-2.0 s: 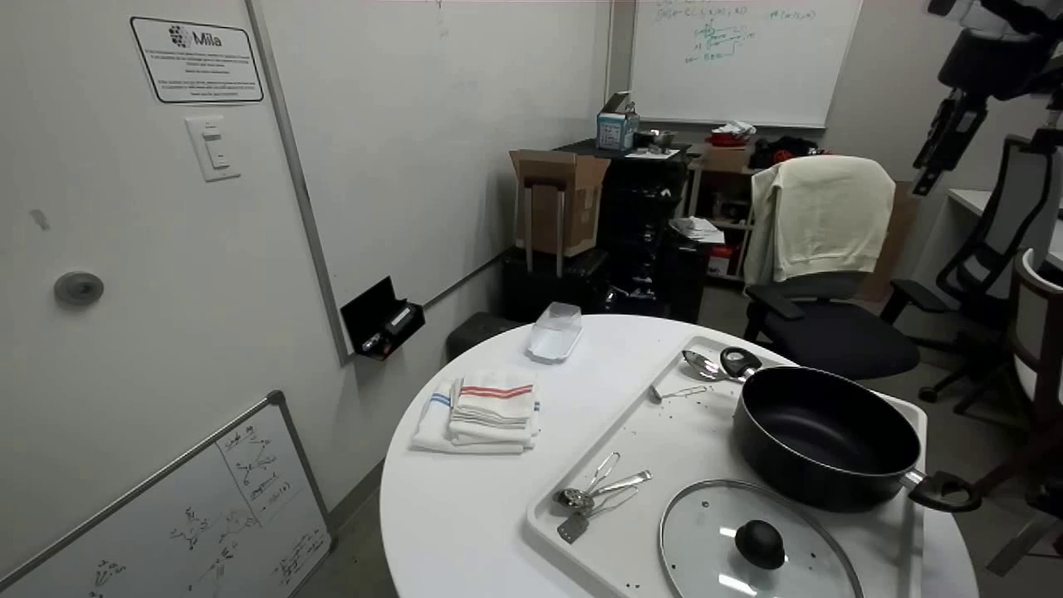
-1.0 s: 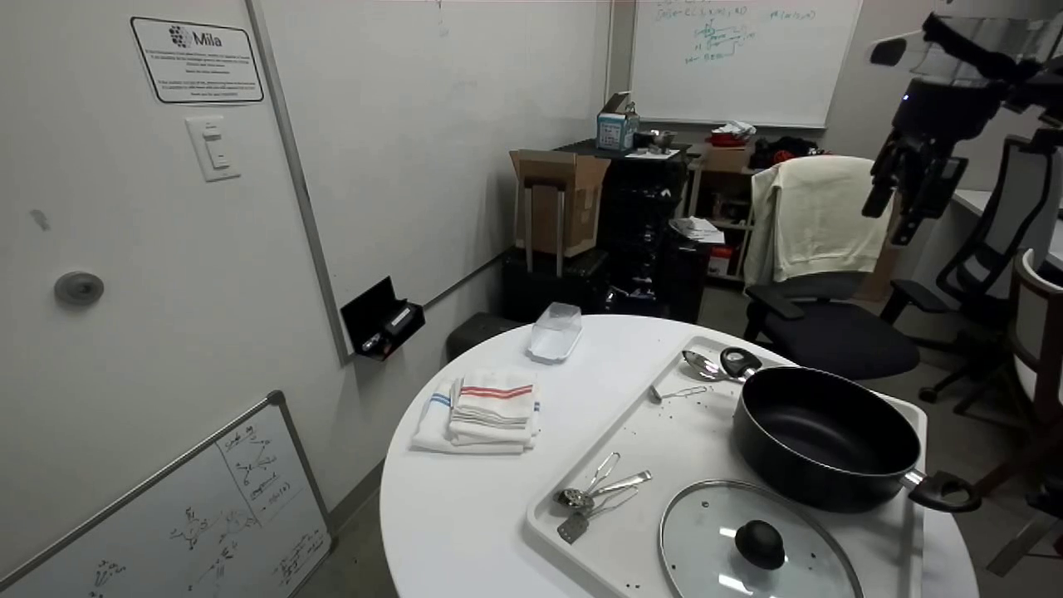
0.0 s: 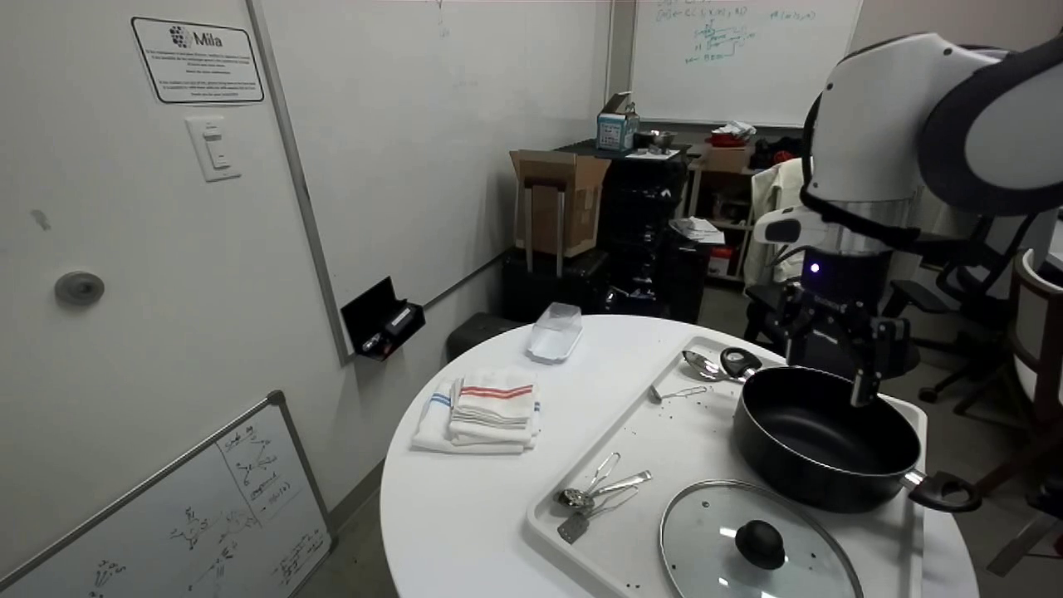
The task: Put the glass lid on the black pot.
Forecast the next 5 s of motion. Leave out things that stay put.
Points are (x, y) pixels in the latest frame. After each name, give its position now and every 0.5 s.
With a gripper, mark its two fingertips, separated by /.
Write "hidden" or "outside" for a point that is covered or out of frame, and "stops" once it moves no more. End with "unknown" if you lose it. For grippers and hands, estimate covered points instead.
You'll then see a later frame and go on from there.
glass lid with black knob: (759, 556) (759, 556) (759, 556) (759, 556) (759, 556) (758, 556) (754, 555) (750, 553) (747, 538) (749, 515) (752, 487)
gripper: (794, 365)/(854, 402) (785, 432)/(856, 473) (771, 471)/(845, 513) (752, 493)/(824, 536) (742, 513)/(812, 554) (737, 529)/(790, 561) (736, 529)/(771, 551) (731, 529)/(767, 551) (726, 508)/(764, 530) (725, 475)/(763, 497) (729, 442)/(765, 462)

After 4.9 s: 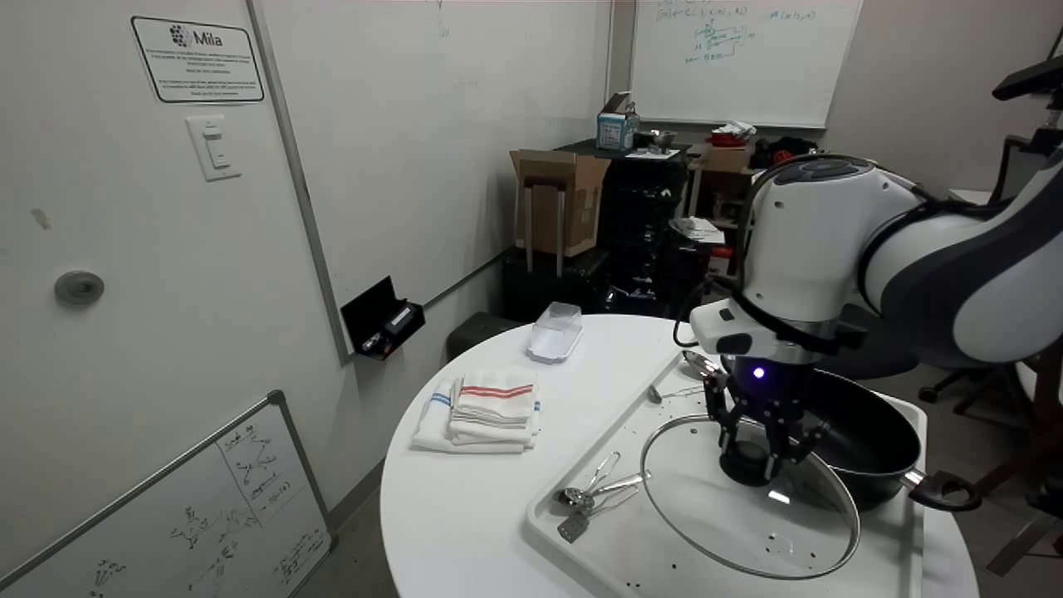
glass lid with black knob: (749, 497) (759, 461) (768, 425) (786, 417) (806, 414) (823, 409) (837, 403) (845, 400) (837, 408) (832, 417) (830, 417)
gripper: (727, 451)/(763, 472) (736, 415)/(768, 434) (751, 389)/(780, 406) (765, 376)/(791, 392) (785, 382)/(813, 399) (810, 372)/(838, 389) (829, 366)/(857, 383) (829, 367)/(856, 384) (823, 380)/(849, 398) (817, 387)/(843, 405) (812, 383)/(844, 406)

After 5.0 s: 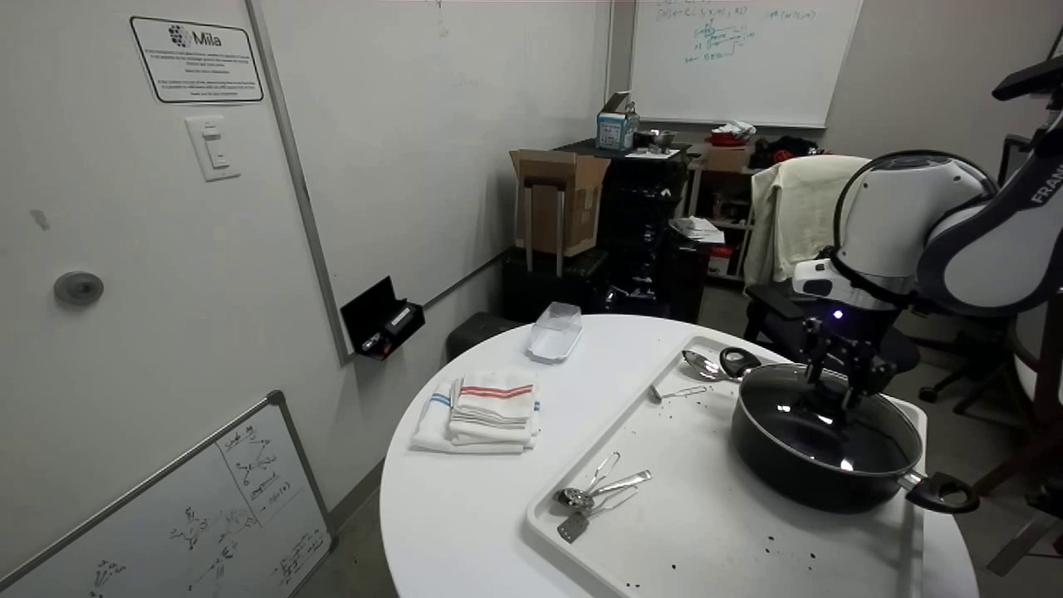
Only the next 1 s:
gripper: (812, 383)/(844, 406) (798, 369)/(845, 403) (791, 359)/(839, 394)

